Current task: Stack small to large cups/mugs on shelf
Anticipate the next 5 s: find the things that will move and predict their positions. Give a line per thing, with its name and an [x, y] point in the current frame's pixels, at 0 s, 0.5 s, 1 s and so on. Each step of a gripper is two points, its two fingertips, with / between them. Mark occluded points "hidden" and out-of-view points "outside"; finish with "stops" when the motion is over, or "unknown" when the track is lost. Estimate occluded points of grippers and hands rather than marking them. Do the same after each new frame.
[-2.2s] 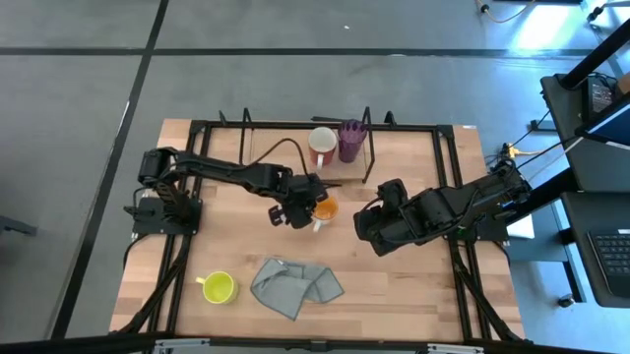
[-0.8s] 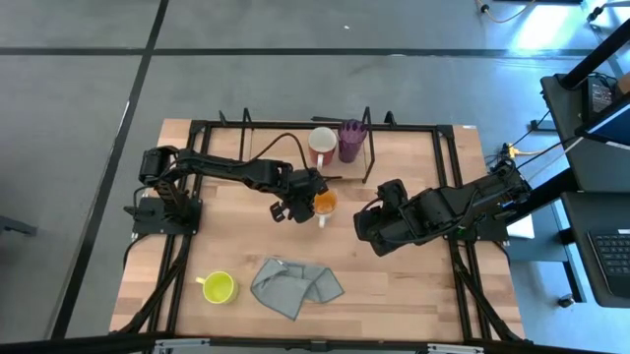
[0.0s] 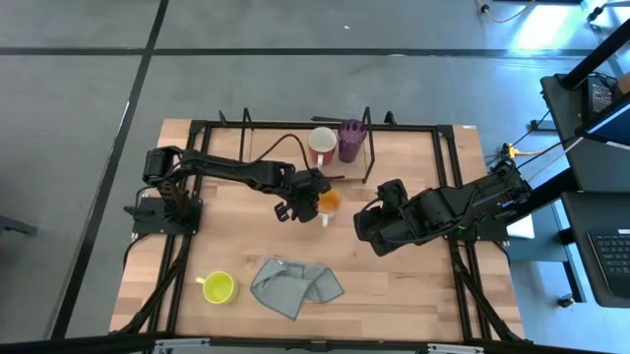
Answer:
white mug with orange interior: [328, 204] [329, 203] [323, 199] [308, 188] [292, 172] [289, 156] [289, 147] stops
robot's left gripper: [317, 204]/[314, 207] [319, 203]/[315, 206] [315, 204]/[314, 204] [297, 195]/[296, 196] [281, 179]/[280, 179] [283, 166]/[282, 166] [281, 158]/[281, 158] [283, 158]/[283, 159] [284, 159]/[283, 161] [284, 156]/[282, 159] [284, 144]/[283, 148]

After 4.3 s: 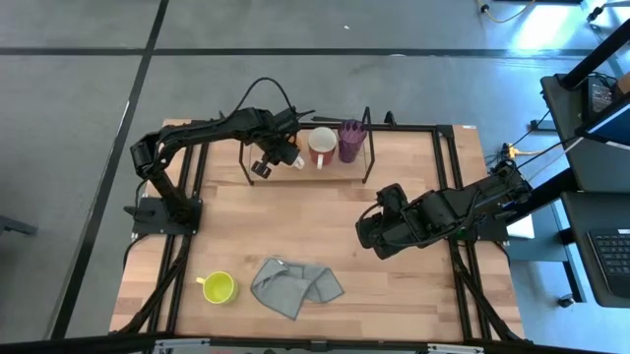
robot's left gripper: [284, 156]/[282, 159] [288, 151]/[286, 155] [268, 135]/[269, 138] [267, 142]/[268, 145] [275, 138]/[277, 140] [278, 131]/[280, 134] [275, 138]/[277, 141] [275, 133]/[277, 136] [273, 136]/[275, 139] [267, 151]/[269, 154] [263, 153]/[265, 155]
robot's right gripper: [375, 222]/[383, 219] [375, 222]/[383, 219] [375, 222]/[383, 218] [373, 222]/[381, 219] [339, 212]/[346, 209] [315, 191]/[322, 187] [320, 187]/[327, 184] [322, 187]/[329, 183] [325, 185]/[332, 180] [314, 181]/[317, 180] [304, 178]/[304, 178]

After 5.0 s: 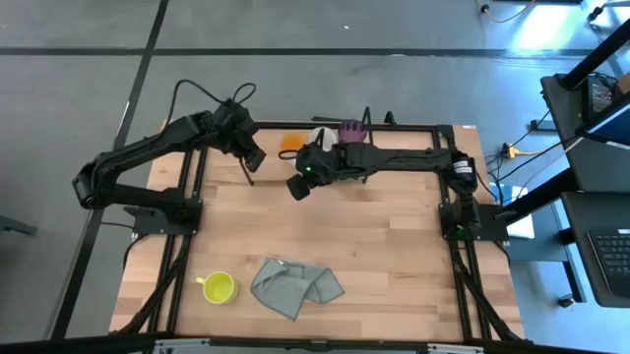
robot's left gripper: [263, 153]/[265, 155] [266, 153]/[268, 155] [264, 149]/[266, 152] [266, 145]/[268, 148] [266, 149]/[268, 152] [268, 150]/[270, 153] [268, 150]/[270, 153] [256, 169]/[257, 172] [215, 207]/[216, 211] [208, 243]/[208, 247] [200, 269]/[200, 271]
robot's right gripper: [304, 178]/[304, 178] [298, 174]/[298, 174] [298, 180]/[298, 180] [300, 175]/[300, 175] [301, 168]/[301, 168] [299, 168]/[299, 168] [298, 168]/[298, 168] [297, 178]/[299, 176] [300, 198]/[305, 192] [304, 213]/[309, 207] [310, 221]/[310, 221]

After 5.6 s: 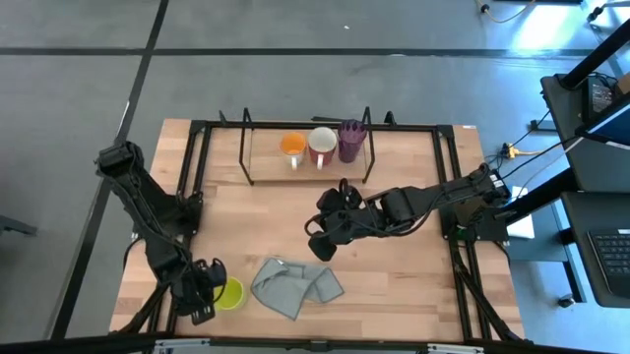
lime green mug: [228, 294] [239, 293] [240, 293] [241, 293] [241, 293] [241, 293] [241, 293] [240, 291] [244, 256] [249, 200] [258, 157]
robot's left gripper: [214, 303]/[214, 303] [228, 307]/[228, 307] [221, 301]/[222, 304] [222, 281]/[225, 286] [232, 271]/[235, 277] [235, 275]/[237, 280] [236, 275]/[237, 279] [237, 272]/[237, 273] [236, 247]/[236, 247] [244, 184]/[244, 184] [248, 142]/[248, 142]
robot's right gripper: [314, 220]/[314, 220] [322, 220]/[323, 220] [326, 218]/[327, 216] [324, 213]/[331, 203] [326, 211]/[335, 200] [329, 211]/[337, 200] [330, 211]/[339, 201] [330, 211]/[339, 200] [333, 211]/[341, 200] [332, 208]/[342, 199] [331, 204]/[342, 196]

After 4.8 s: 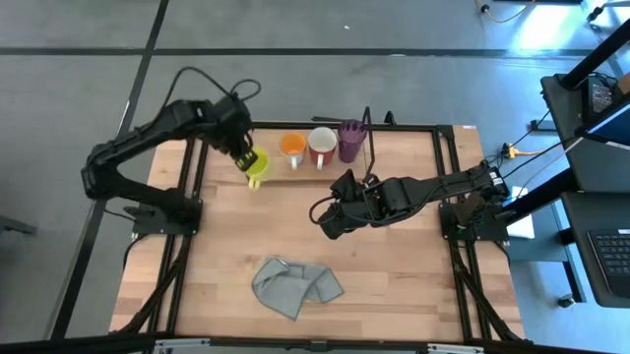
lime green mug: [255, 163] [262, 148] [262, 150] stops
robot's left gripper: [247, 153]/[247, 153] [256, 135]/[256, 135] [255, 134]/[255, 134] [258, 134]/[258, 134] [257, 144]/[257, 144] [258, 142]/[259, 142] [257, 141]/[258, 142] [257, 140]/[258, 141] [255, 136]/[257, 137] [255, 148]/[256, 150] [252, 176]/[252, 176]

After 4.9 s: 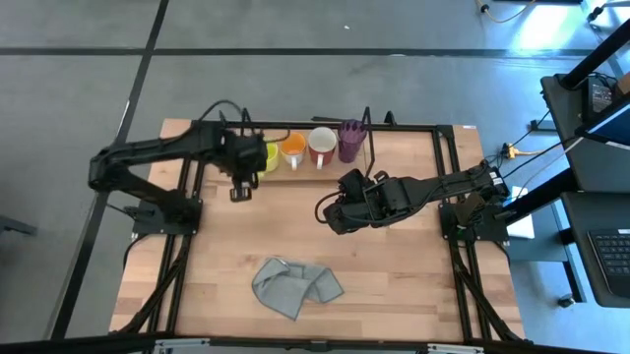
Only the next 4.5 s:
robot's left gripper: [250, 176]/[250, 176] [247, 180]/[247, 180] [253, 175]/[253, 175] [255, 171]/[255, 171] [258, 172]/[258, 172] [258, 168]/[258, 168] [266, 177]/[266, 177] [270, 159]/[271, 161] [246, 165]/[246, 166] [248, 200]/[246, 202]
robot's right gripper: [340, 197]/[352, 189] [342, 197]/[353, 189] [345, 194]/[356, 186] [345, 194]/[356, 186] [346, 194]/[358, 186] [348, 195]/[359, 187] [346, 198]/[357, 190] [311, 173]/[318, 158] [355, 198]/[356, 181] [345, 236]/[342, 219]

